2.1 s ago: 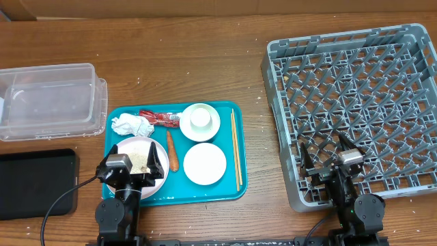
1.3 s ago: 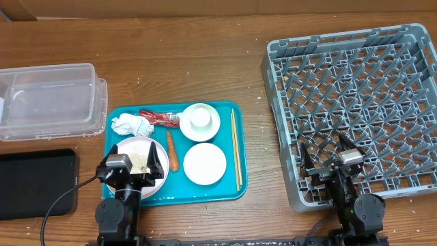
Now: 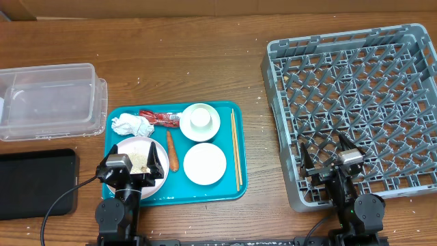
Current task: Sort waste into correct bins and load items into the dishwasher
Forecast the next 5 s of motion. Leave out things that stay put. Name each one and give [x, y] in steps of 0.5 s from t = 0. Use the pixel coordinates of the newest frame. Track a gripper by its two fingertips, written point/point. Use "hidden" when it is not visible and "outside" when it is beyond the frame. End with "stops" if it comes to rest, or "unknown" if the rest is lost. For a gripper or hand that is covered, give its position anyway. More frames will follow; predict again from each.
robot's left gripper: [118, 146]/[153, 143] [122, 139]/[155, 138] [110, 139]/[146, 138] [96, 135]/[141, 140] [136, 146]/[168, 130] [119, 169]/[149, 143] [132, 156]/[155, 139] [146, 153]/[168, 139] [148, 151]/[165, 141] [153, 152]/[162, 147] [158, 152]/[158, 152]

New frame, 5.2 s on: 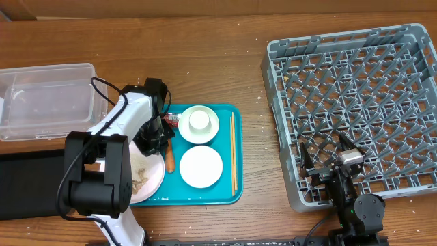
large pink plate: [132, 172] [125, 172] [116, 164] [84, 152] [50, 160] [33, 163] [29, 169] [22, 174] [21, 176] [43, 161] [93, 167]
rice and peanut scraps: [128, 177] [121, 178] [108, 170] [72, 163] [43, 175] [41, 178] [38, 191] [37, 198] stops
robot's left gripper: [158, 153]/[158, 153] [153, 152]/[153, 152] [146, 155]/[147, 155] [114, 136]/[114, 136] [65, 132]/[65, 132] [40, 135]/[40, 135] [15, 148]/[15, 148] outside outside [46, 140]/[46, 140] [133, 141]/[133, 141]

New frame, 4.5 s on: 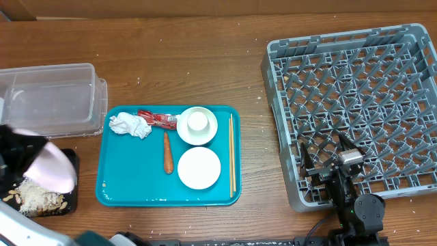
large pink plate: [43, 161] [93, 167] [126, 170] [132, 171] stops
carrot: [168, 154] [168, 154] [168, 154] [169, 154] [169, 154] [169, 154] [169, 154] [145, 123] [19, 174] [42, 199] [49, 203]
robot's left gripper: [46, 140]/[46, 140] [133, 141]/[133, 141] [149, 157]/[151, 156] [148, 150]/[162, 142] [161, 147]/[175, 142] [161, 144]/[173, 142] [168, 147]/[171, 147] [141, 112]/[143, 112] [8, 171]/[9, 169] [33, 202]/[34, 198] [31, 177]/[31, 168]

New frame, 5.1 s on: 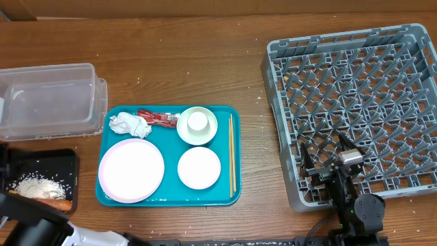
crumpled white napkin: [130, 125] [130, 125] [130, 125] [131, 126] [121, 102] [99, 97] [67, 115] stops
red wrapper: [158, 120] [158, 120] [158, 120] [158, 120] [158, 120] [158, 121] [158, 121] [158, 121] [158, 123] [149, 114] [104, 74]
robot's left gripper: [32, 162]/[32, 151] [113, 112]/[141, 92] [118, 123]/[136, 108] [121, 129]/[133, 119] [124, 123]/[124, 123] [70, 75]/[71, 73] [62, 102]/[83, 72] [143, 114]/[161, 98] [153, 133]/[162, 120] [157, 130]/[157, 130] [72, 78]/[72, 78]

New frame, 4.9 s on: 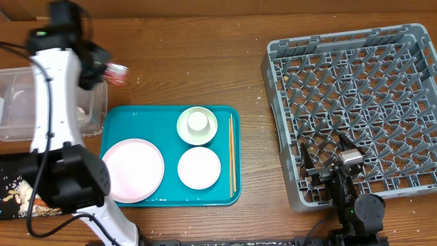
red wrapper: [109, 71] [85, 87] [61, 103] [56, 106] stops
robot's left gripper: [96, 75]/[96, 75] [28, 136]/[44, 103] [55, 116]/[80, 88] [47, 118]/[73, 90] stops
robot's right gripper: [303, 143]/[339, 134] [303, 143]/[339, 134] [303, 143]/[339, 133] [273, 211]/[295, 172] [326, 162]/[385, 133] [276, 64]/[301, 34] [209, 97]/[242, 90] [185, 116]/[216, 105] [180, 130]/[209, 117] [195, 132]/[212, 123] [246, 43]/[269, 43]

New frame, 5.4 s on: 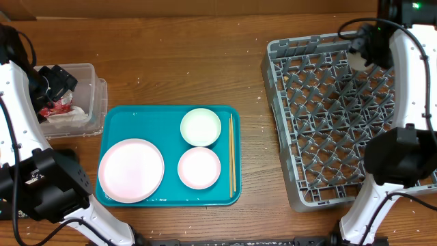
small white cup: [359, 59] [365, 85] stops
pale green bowl: [201, 127] [201, 127] [201, 127] [201, 125] [201, 114] [201, 104] [264, 80] [358, 63] [407, 59] [400, 73] [407, 79]
robot's right gripper: [356, 53]/[376, 62] [331, 51]/[364, 67] [234, 70]/[269, 68] [170, 148]/[198, 132] [177, 145]/[194, 135] [184, 130]/[184, 130] [280, 23]/[280, 23] [428, 15]/[428, 15] [418, 41]/[418, 41] [421, 62]/[421, 62] [430, 87]/[430, 93]

